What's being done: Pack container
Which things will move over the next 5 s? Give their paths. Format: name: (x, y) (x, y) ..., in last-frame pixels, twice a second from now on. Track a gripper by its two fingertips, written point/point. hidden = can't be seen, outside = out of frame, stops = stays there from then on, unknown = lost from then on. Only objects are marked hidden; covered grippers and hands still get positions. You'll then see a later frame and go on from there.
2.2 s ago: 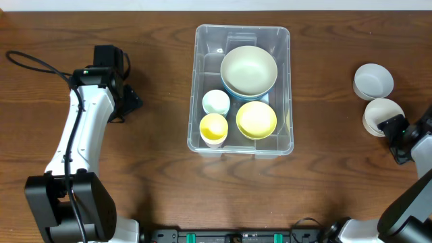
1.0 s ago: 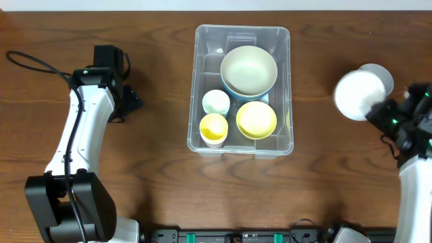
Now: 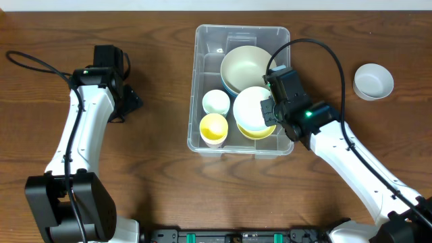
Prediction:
small white bowl: (255, 109) (256, 115) (257, 120) stops
small pale grey bowl: (373, 82) (373, 82) (373, 82) (373, 82) (373, 82) (373, 82) (364, 83) (344, 61) (297, 75) (258, 105) (258, 117)
robot's right gripper: (274, 101)/(276, 101) (285, 92)/(304, 90) (394, 82)/(412, 94) (394, 90)/(409, 106) (377, 89)/(389, 103) (378, 94)/(383, 100) (378, 97)/(378, 97) (365, 67)/(365, 67) (303, 78)/(303, 78) (279, 99)/(279, 98) (273, 100)/(287, 97)

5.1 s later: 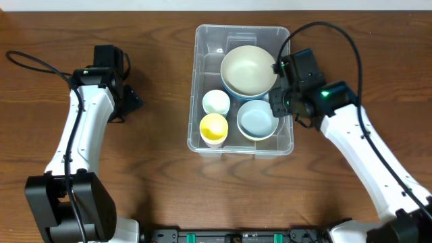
robot's right gripper: (276, 98)/(289, 95) (326, 77)/(368, 83) (329, 79)/(372, 85) (329, 79)/(372, 85) (377, 77)/outside (357, 125)/(412, 125) (330, 128)/(376, 125) (316, 132)/(356, 128) (312, 137)/(350, 132) stops

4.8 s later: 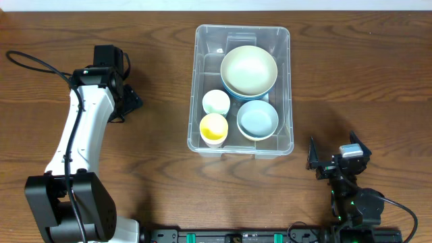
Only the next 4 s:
robot's left gripper: (97, 122)/(127, 106) (84, 117)/(117, 97) (28, 201)/(66, 172) outside/(85, 227) (56, 218)/(91, 194) (94, 145)/(124, 131) (104, 142)/(138, 134) (106, 140)/(142, 135) (106, 140)/(142, 135)

